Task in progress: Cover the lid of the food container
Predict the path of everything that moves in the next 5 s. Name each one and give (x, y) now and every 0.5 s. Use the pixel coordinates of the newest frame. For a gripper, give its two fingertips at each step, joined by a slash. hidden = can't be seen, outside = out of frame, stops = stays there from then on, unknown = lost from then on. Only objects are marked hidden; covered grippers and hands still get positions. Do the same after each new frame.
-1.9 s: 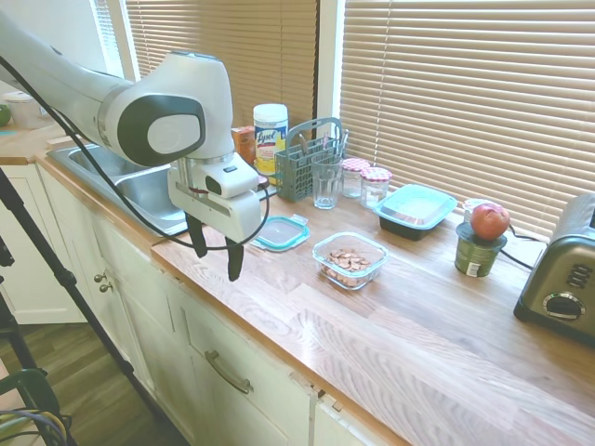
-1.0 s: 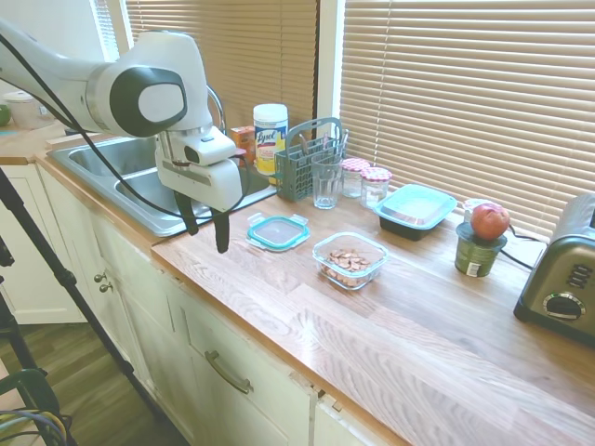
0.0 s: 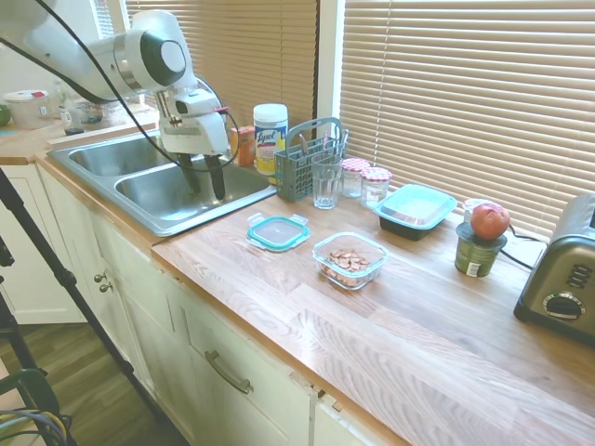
gripper: (219, 196)/(199, 192) (235, 195)/(217, 193) (247, 200)/(229, 199) (255, 206)/(238, 205) (261, 210)/(245, 209) (268, 216)/(252, 216) (272, 219)/(255, 218) (276, 220)/(259, 219) (270, 220)/(259, 220) (266, 222)/(260, 223) (261, 222)/(261, 222)

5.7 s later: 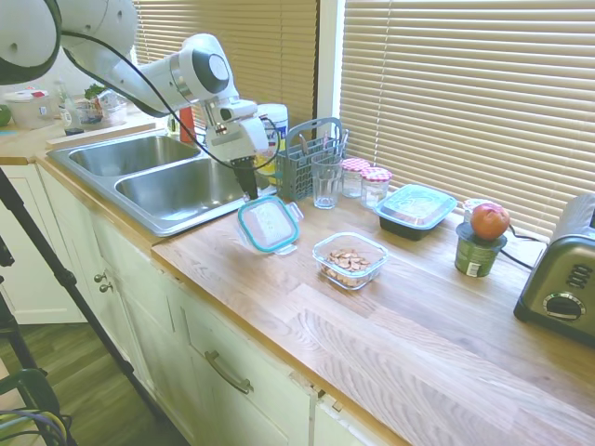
clear square lid with teal rim: (269, 224) (274, 215) (284, 206) (298, 202) (306, 203) (314, 206) (323, 211) (333, 219) (342, 229) (343, 239) (344, 246)
gripper: (254, 194)/(254, 194) (262, 177)/(262, 177) (280, 173)/(280, 173) (298, 166)/(298, 166) (302, 165)/(302, 165) (315, 172)/(315, 172) (329, 177)/(329, 177) (342, 190)/(342, 190) (359, 215)/(359, 215) (365, 232)/(365, 232) (371, 249)/(371, 249)

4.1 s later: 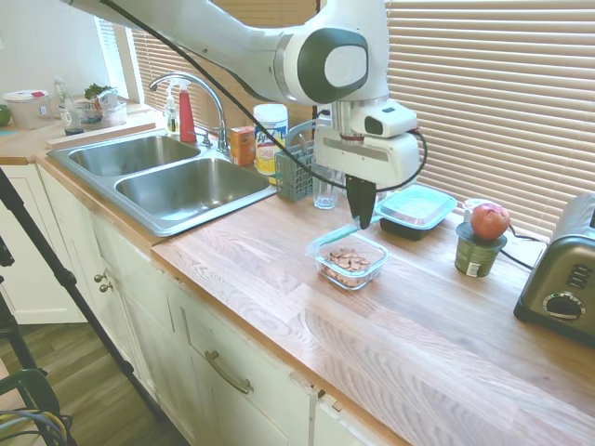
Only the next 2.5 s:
clear square lid with teal rim: (343, 232) (343, 241) (345, 248) (349, 252) stops
gripper: (362, 220)/(362, 220) (367, 236)/(367, 236) (372, 252)/(372, 252) (376, 259)/(376, 259) (381, 261)/(376, 258) (385, 241)/(366, 231)

